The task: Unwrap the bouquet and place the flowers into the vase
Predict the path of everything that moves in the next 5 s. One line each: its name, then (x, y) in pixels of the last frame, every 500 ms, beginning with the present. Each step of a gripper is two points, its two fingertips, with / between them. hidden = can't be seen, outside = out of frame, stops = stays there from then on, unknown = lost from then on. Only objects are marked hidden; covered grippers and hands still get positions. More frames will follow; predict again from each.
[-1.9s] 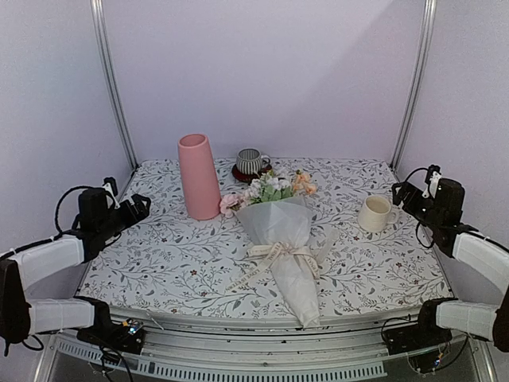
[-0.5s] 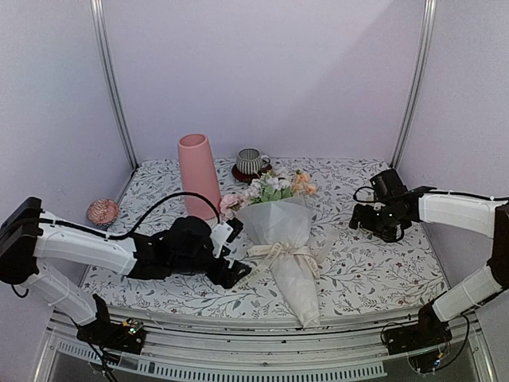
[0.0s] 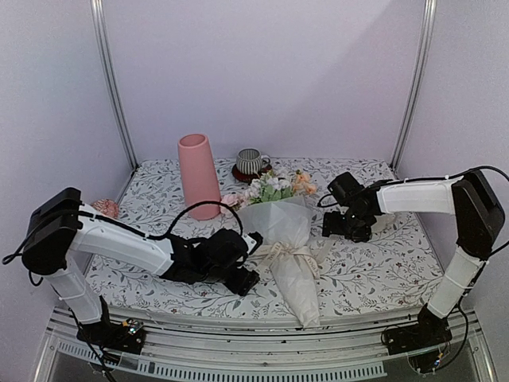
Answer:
robot's left gripper: (239, 265)/(258, 280) (242, 269)/(257, 280) (254, 272)/(261, 276) (250, 268)/(261, 274) (237, 269)/(254, 277) (239, 265)/(256, 273) (243, 264)/(258, 270) (249, 263)/(261, 269) (255, 265)/(255, 265) (254, 273)/(254, 273) (256, 271)/(256, 271)
robot's right gripper: (326, 233)/(353, 237) (327, 235)/(355, 238) (328, 234)/(356, 237) (328, 235)/(356, 237) (328, 234)/(356, 237) (329, 231)/(357, 234) (330, 230)/(358, 233) (330, 230)/(358, 233) (330, 231)/(358, 234) (320, 240)/(347, 241) (319, 245)/(339, 246)

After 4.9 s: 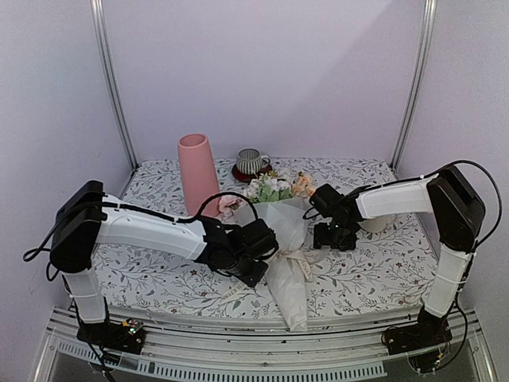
cream printed ribbon: (281, 261) (281, 261) (281, 259) (285, 254) (289, 249) (289, 256) (289, 261) (292, 258) (294, 254) stops
robot's left gripper: (254, 272)/(254, 272) (258, 267)/(258, 267) (257, 262)/(257, 262) (255, 258)/(255, 258) (252, 257)/(252, 257) (247, 278)/(251, 280) (247, 278)/(256, 283) (257, 282)/(257, 282) (250, 261)/(250, 261) (243, 253)/(243, 253) (235, 247)/(235, 247)
robot's right gripper: (318, 245)/(341, 246) (326, 245)/(327, 245) (334, 231)/(334, 231) (351, 215)/(352, 215) (361, 220)/(362, 220) (360, 222)/(361, 222) (360, 223)/(361, 223) (359, 224)/(359, 224) (362, 228)/(363, 228) (370, 222)/(370, 223) (374, 223)/(375, 223)

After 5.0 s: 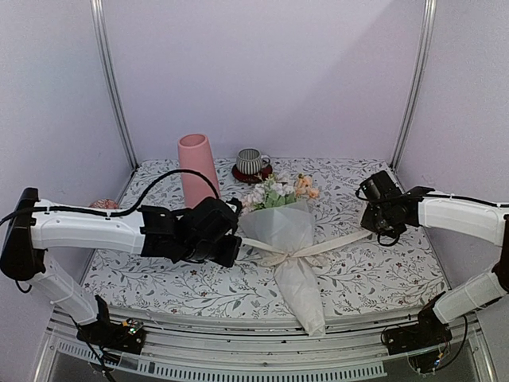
cream printed ribbon: (294, 252) (293, 251) (293, 249) (292, 248) (291, 246) (290, 245) (286, 244) (282, 248) (280, 258) stops
robot's left gripper: (234, 246)/(234, 246) (224, 239)/(224, 239) (213, 235)/(213, 235) (199, 228)/(199, 228) (191, 225)/(191, 225) (174, 222)/(174, 222) (160, 223)/(160, 223) (144, 221)/(144, 221) (115, 231)/(141, 218) (85, 227)/(100, 209) (138, 210)/(160, 209)
robot's right gripper: (376, 223)/(376, 223) (384, 225)/(385, 225) (392, 224)/(393, 224) (399, 224)/(399, 225) (411, 223)/(412, 224) (418, 218)/(419, 219) (422, 216)/(422, 217) (429, 215)/(430, 215) (421, 206)/(437, 225) (422, 192)/(441, 214) (359, 193)/(380, 196)

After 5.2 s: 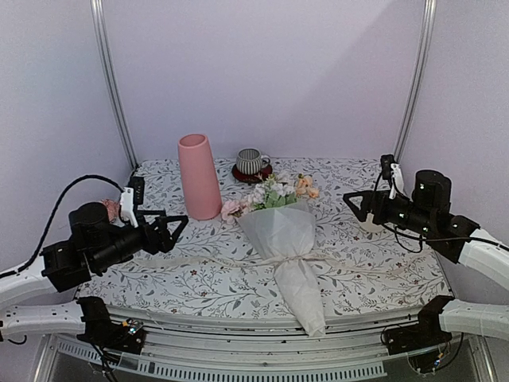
robot's left gripper: (167, 214)/(188, 220) (203, 234)/(216, 241) (234, 258)/(243, 264) (254, 260)/(263, 265) (253, 263)/(263, 268) (262, 267)/(270, 273) (264, 264)/(273, 271) (261, 265)/(269, 271) (253, 259)/(261, 265) (246, 261)/(254, 266) (253, 264)/(259, 269)
robot's right gripper: (345, 197)/(365, 196) (318, 225)/(327, 220) (296, 245)/(302, 241) (311, 268)/(315, 266) (320, 248)/(325, 246) (312, 240)/(317, 235) (295, 247)/(299, 242) (297, 258)/(300, 254) (283, 261)/(286, 258) (277, 257)/(279, 254) (283, 257)/(284, 256)

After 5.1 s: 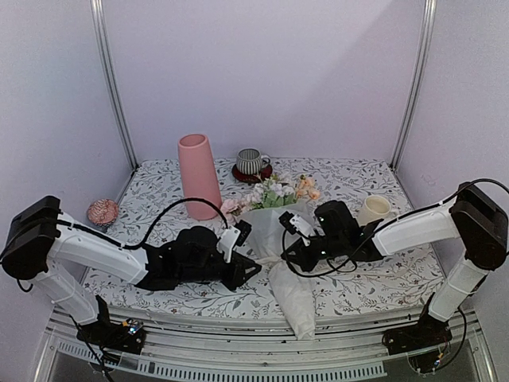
robot's left gripper: (254, 264)/(260, 268) (259, 265)/(265, 269) (259, 266)/(265, 271) (260, 267)/(266, 271) (260, 267)/(266, 271) (260, 269)/(266, 273) (267, 269)/(273, 274) (272, 264)/(278, 268) stops
robot's right gripper: (283, 256)/(283, 256) (284, 249)/(284, 249) (286, 251)/(288, 249) (283, 259)/(284, 258) (283, 249)/(283, 248) (286, 238)/(288, 236) (293, 247)/(295, 245) (290, 250)/(293, 248) (287, 262)/(290, 260) (281, 260)/(283, 258) (289, 256)/(289, 255)

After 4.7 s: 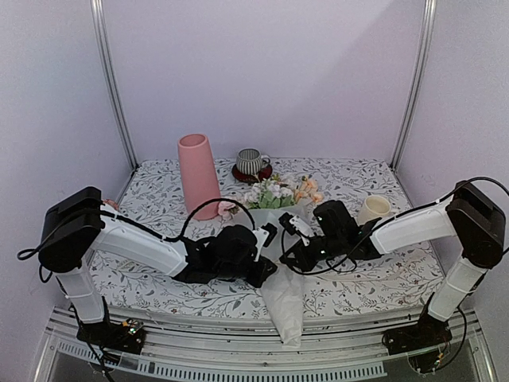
robot's left gripper: (270, 265)/(275, 267) (270, 264)/(275, 267) (269, 265)/(274, 268) (261, 261)/(267, 264) (260, 255)/(266, 259) (259, 261)/(264, 264) (263, 259)/(271, 263) (269, 259)/(277, 264) (276, 256)/(282, 261) (278, 258)/(284, 263) (279, 261)/(282, 263)
robot's right gripper: (281, 259)/(282, 259) (294, 259)/(295, 259) (303, 260)/(305, 258) (308, 237)/(312, 234) (296, 238)/(303, 230) (288, 251)/(292, 246) (288, 262)/(292, 257) (289, 262)/(292, 258) (292, 265)/(295, 261) stops

